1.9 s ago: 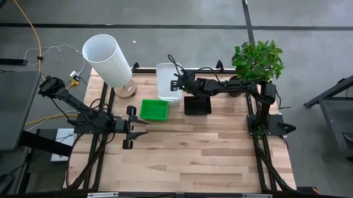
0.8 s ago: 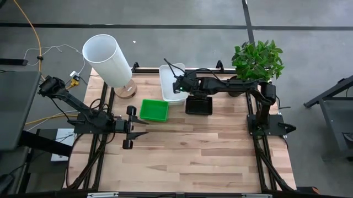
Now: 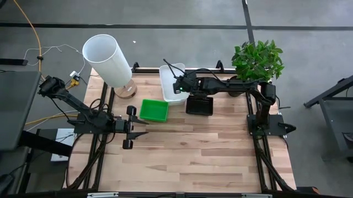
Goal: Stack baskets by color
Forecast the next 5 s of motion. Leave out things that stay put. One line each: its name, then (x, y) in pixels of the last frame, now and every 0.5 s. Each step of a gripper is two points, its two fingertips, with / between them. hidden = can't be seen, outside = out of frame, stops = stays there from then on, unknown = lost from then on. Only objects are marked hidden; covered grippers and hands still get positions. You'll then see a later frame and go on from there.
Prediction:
black basket: (200, 106) (200, 105) (200, 105) (200, 105) (200, 105) (200, 105) (201, 106) (204, 105) (207, 105) stops
robot's right gripper: (185, 82)/(186, 82) (183, 82)/(189, 80) (193, 93)/(199, 88) (209, 109)/(215, 104) (187, 112)/(191, 105) (182, 105)/(182, 105) (186, 104)/(186, 104) (189, 105)/(189, 105) (186, 107)/(186, 107) (172, 114)/(172, 114) (163, 114)/(163, 114)

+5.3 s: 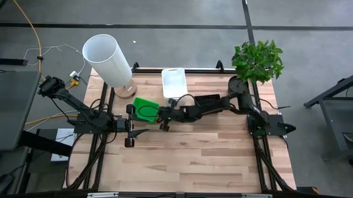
robot's left gripper: (149, 122)/(149, 129) (149, 122)/(149, 129) (149, 122)/(149, 129) (149, 122)/(149, 129) (149, 117)/(150, 124) (149, 117)/(149, 124) (142, 108)/(144, 114) (135, 107)/(135, 108) (139, 107)/(139, 107) (140, 110)/(140, 110) (140, 111)/(140, 111)
robot's right gripper: (159, 113)/(159, 113) (178, 108)/(178, 108) (189, 97)/(189, 97) (186, 97)/(186, 97) (196, 102)/(196, 102) (203, 107)/(203, 107) (206, 103)/(206, 103) (205, 105)/(205, 105) (205, 107)/(205, 107) (205, 108)/(205, 108) (210, 106)/(210, 106)

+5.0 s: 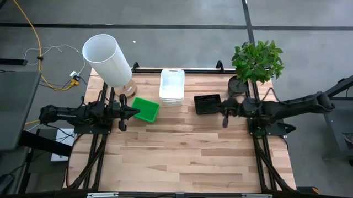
robot's right gripper: (210, 106)/(210, 106) (222, 105)/(222, 105) (221, 110)/(221, 110) stops

